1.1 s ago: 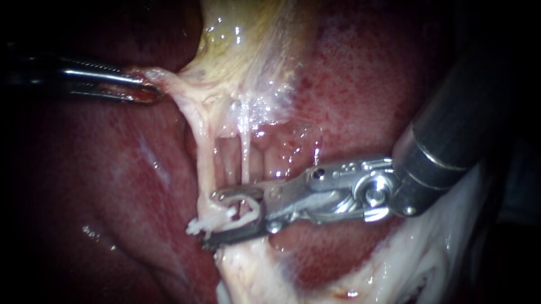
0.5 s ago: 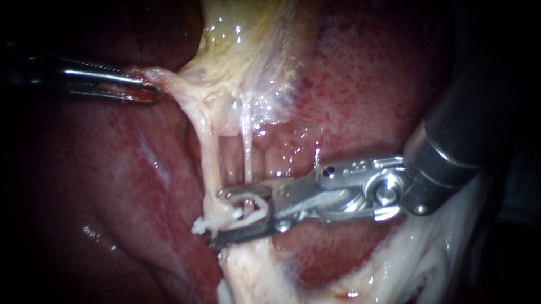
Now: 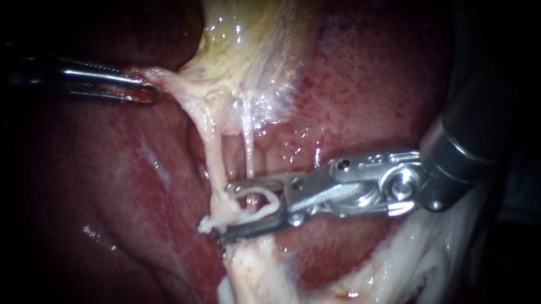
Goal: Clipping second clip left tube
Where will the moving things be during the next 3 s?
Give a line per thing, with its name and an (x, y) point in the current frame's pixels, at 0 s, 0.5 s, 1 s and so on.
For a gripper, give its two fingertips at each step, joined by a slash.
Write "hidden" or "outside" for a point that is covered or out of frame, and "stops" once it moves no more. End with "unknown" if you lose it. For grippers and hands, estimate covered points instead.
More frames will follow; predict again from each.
white surgical clip: (243, 208) (250, 202) (251, 201) (241, 206) (227, 213) (219, 217) (211, 220)
right gripper: (228, 187)/(218, 238) (236, 179)/(226, 225) (237, 179)/(228, 221) (226, 186)/(216, 229) (207, 199)/(197, 241) (194, 211)/(187, 245) (181, 222)/(177, 248)

